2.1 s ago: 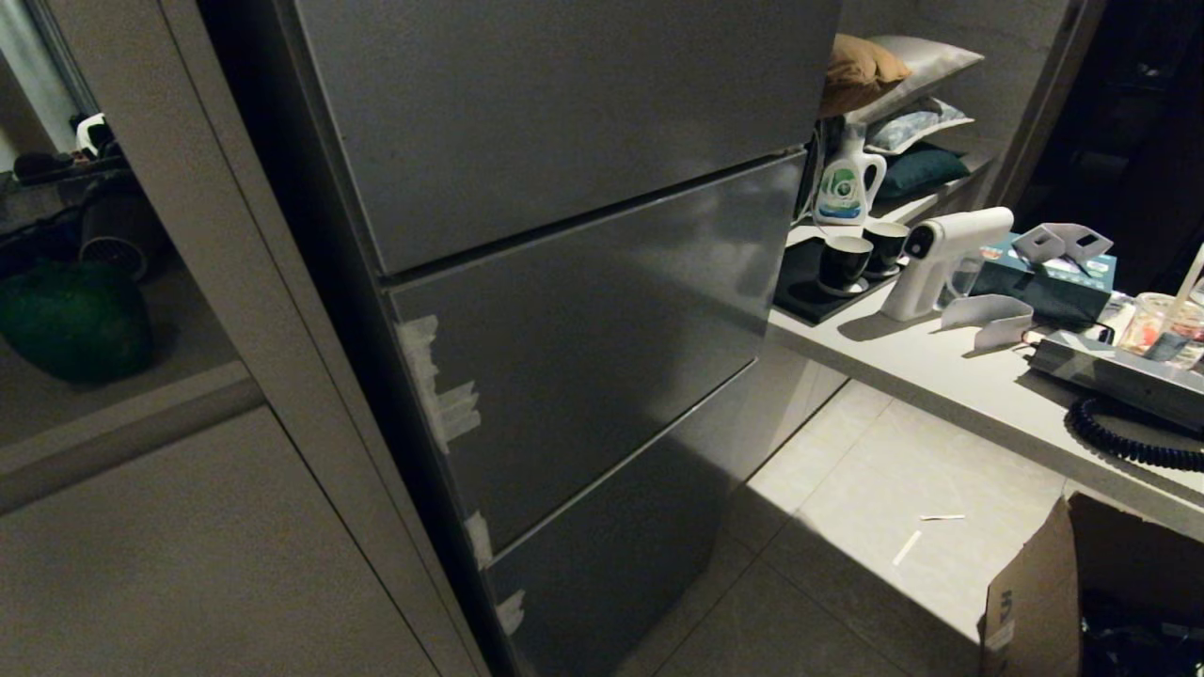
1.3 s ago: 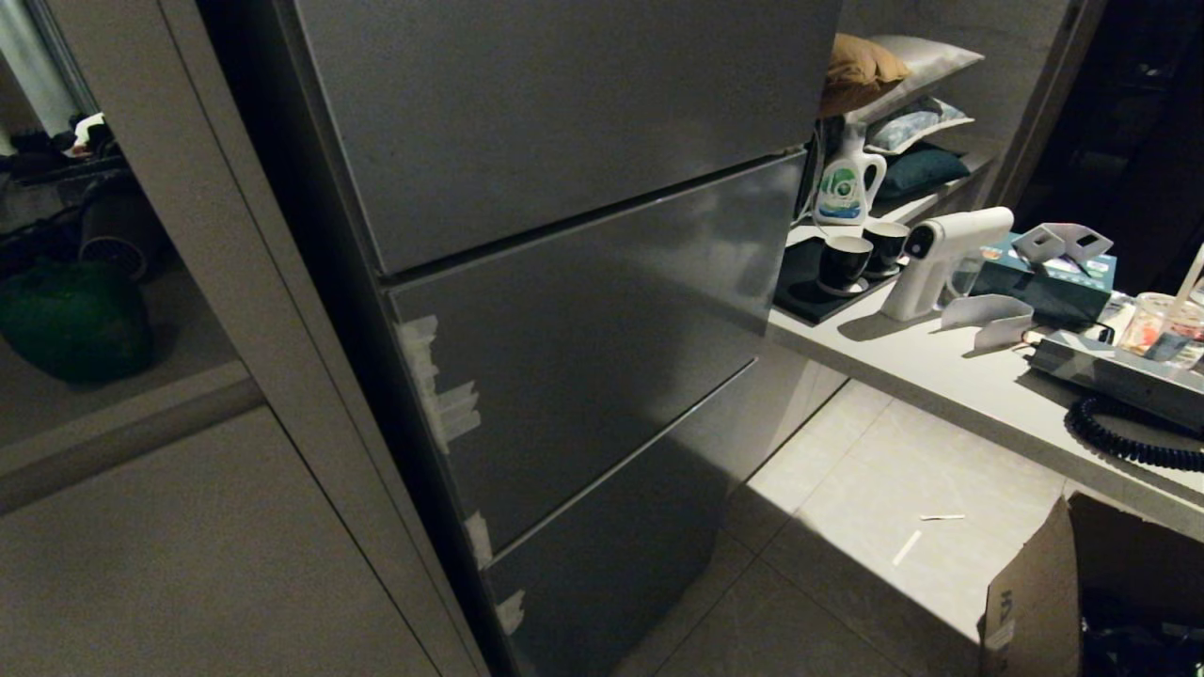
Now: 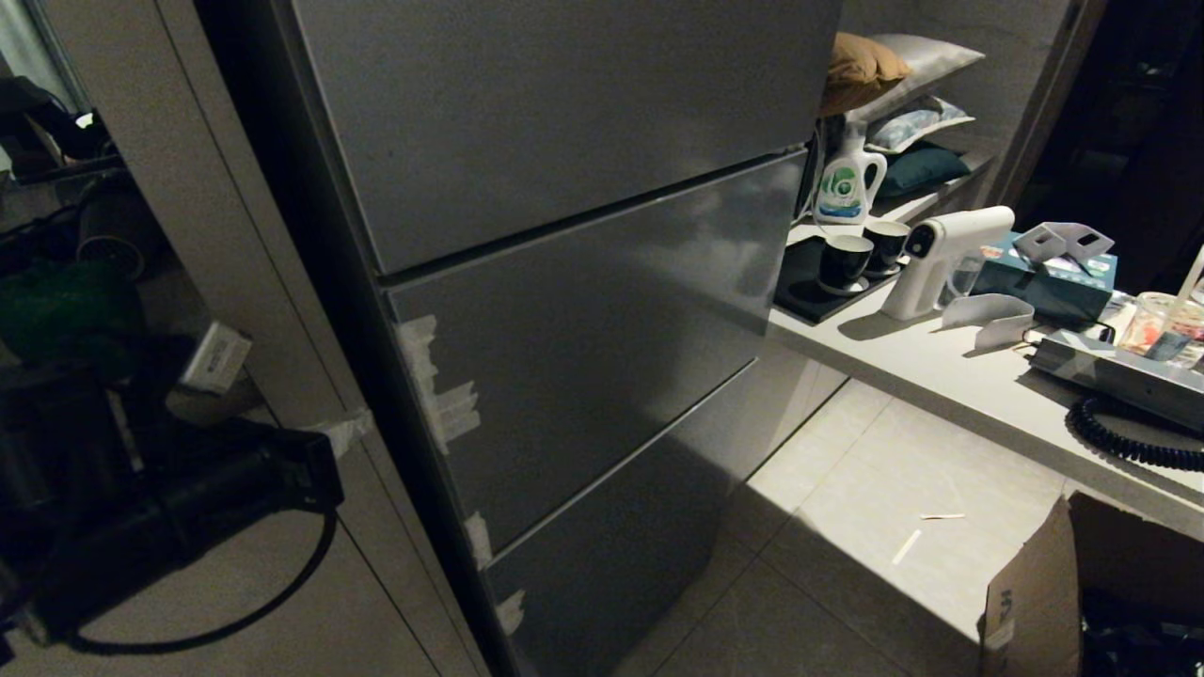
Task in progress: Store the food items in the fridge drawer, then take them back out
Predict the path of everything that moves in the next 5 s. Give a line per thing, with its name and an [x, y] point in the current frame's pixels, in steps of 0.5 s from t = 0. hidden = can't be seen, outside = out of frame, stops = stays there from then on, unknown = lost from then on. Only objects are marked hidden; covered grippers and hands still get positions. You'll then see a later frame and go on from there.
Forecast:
gray fridge door with taped edge: [602, 337] [602, 337] [602, 337] [602, 337] [610, 346] [639, 369] [738, 386] [923, 389] [974, 357] [976, 322] [976, 329]
robot's left gripper: [334, 429] [370, 400] [369, 402] [397, 406] [424, 431] [470, 457] [576, 533] [557, 552] [161, 363] outside outside

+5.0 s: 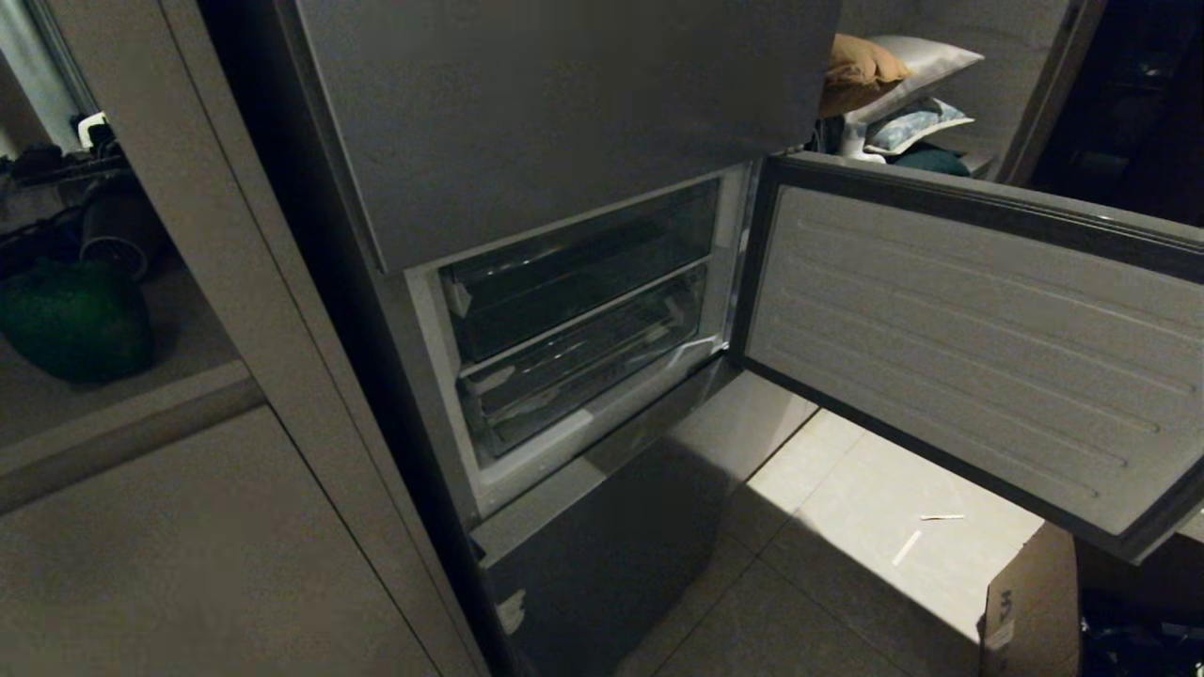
gray fridge door with taped edge: [976, 329] [976, 329] [976, 329] [976, 329] [1043, 344] [1135, 372] [1201, 389] [1195, 358] [1175, 322] [1166, 309] [1166, 307]
clear plastic fridge drawer: [583, 363] [583, 363] [583, 363] [583, 363] [654, 360] [767, 364] [869, 370] [883, 347] [899, 308] [908, 290] [909, 288]

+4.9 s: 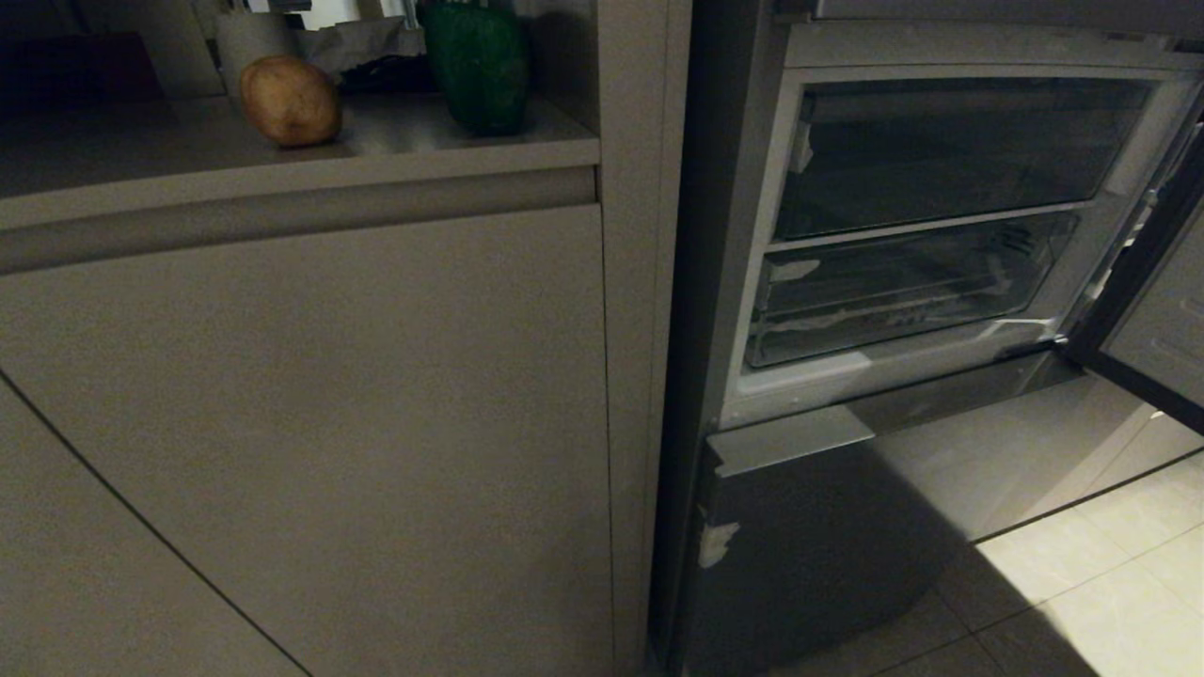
robot's right gripper: outside [1074, 481] [896, 389] [875, 333] [843, 315] [817, 301] [809, 295] [803, 295] [800, 292] [785, 294] [777, 297]

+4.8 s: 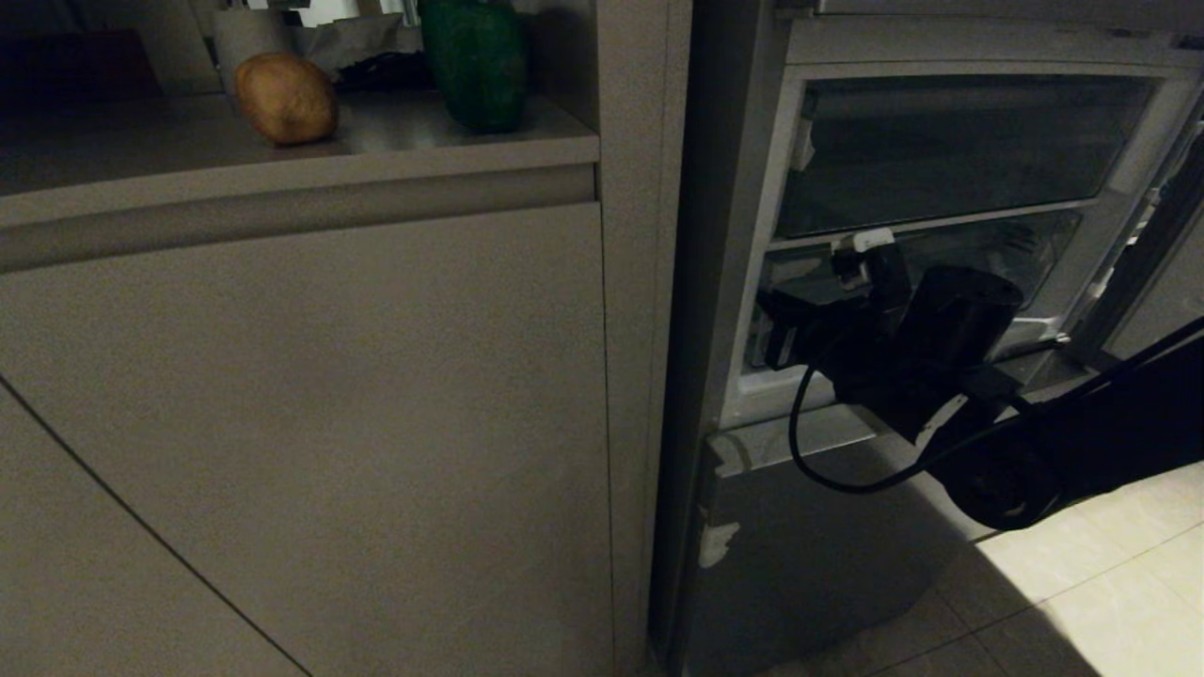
clear plastic fridge drawer: [909, 288] [922, 297] [952, 318] [957, 323] [962, 328] [963, 329] [963, 329] [963, 329] [969, 335] [975, 342] [980, 348]
robot's right gripper: [775, 297] [788, 310] [839, 341] [890, 364] [943, 419] [1037, 325] [992, 263] [925, 266] [907, 274] [934, 296] [991, 298]

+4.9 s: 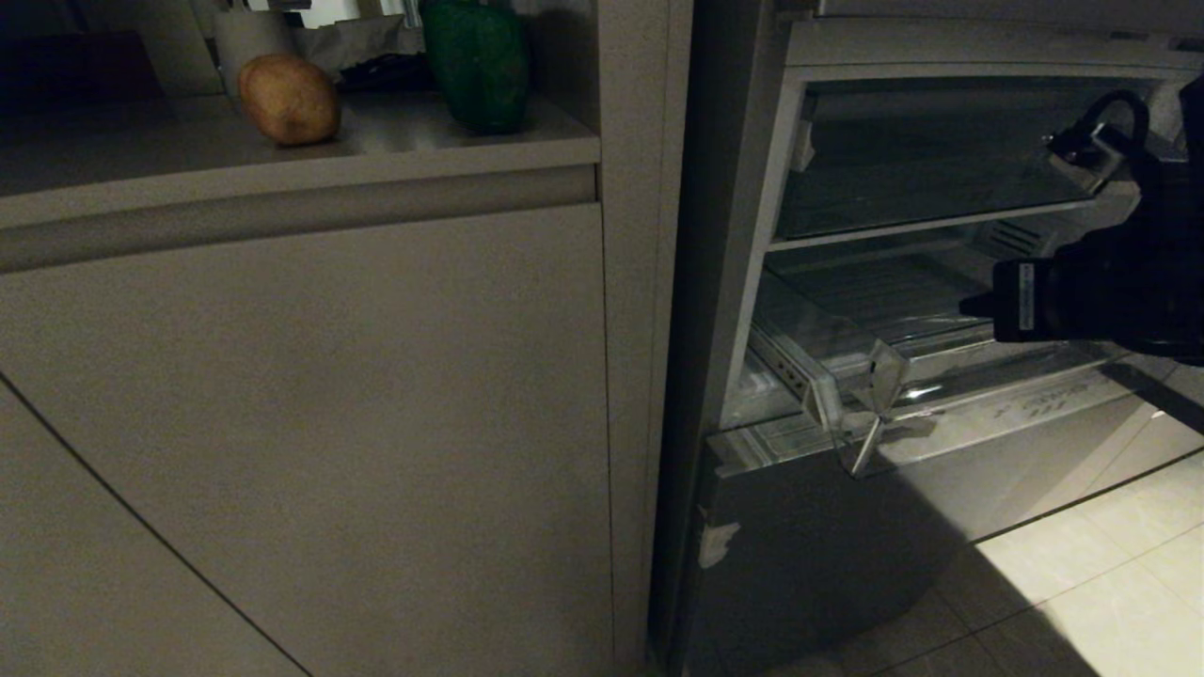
clear plastic fridge drawer: [980, 348] [980, 348] [980, 348] [985, 353] [999, 373] [1009, 386] [1016, 395] stops
robot's right gripper: [982, 299] [1038, 294] [981, 300] [958, 311] [1002, 335] [1060, 371] [1088, 347] [1102, 331] [1177, 320] outside outside

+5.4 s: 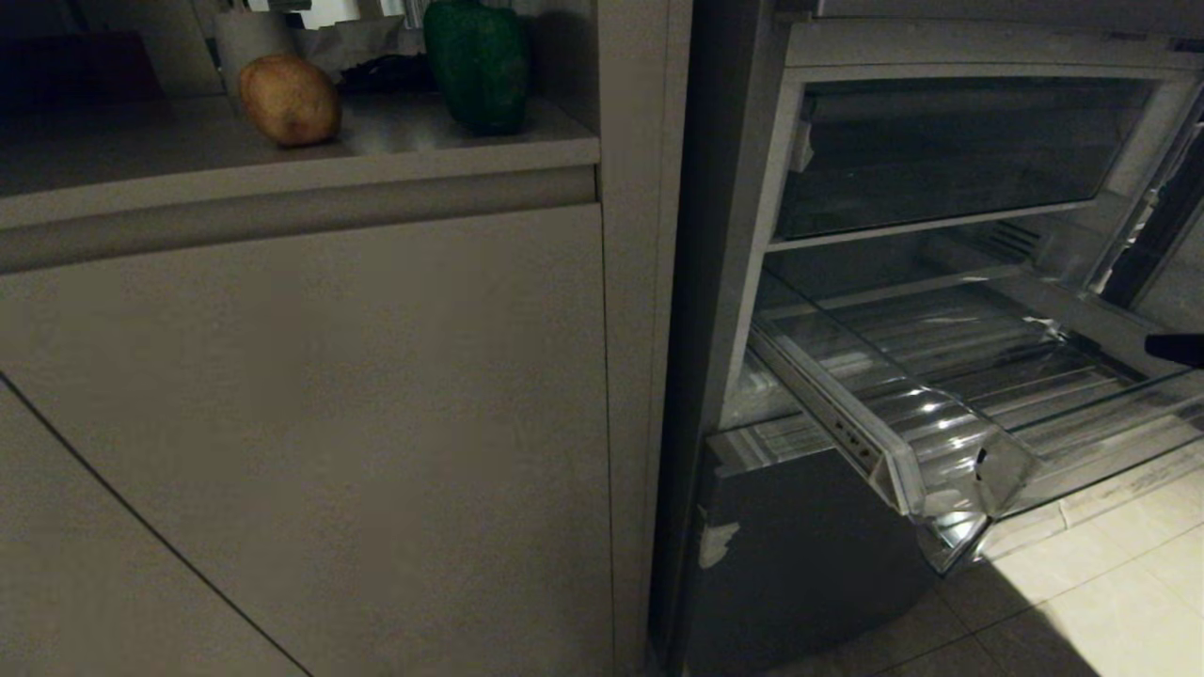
robot's right gripper: [1187, 341] [1092, 336] [1052, 352] [1061, 362] [1097, 387] [1166, 431] [1180, 360] [840, 206] outside stops

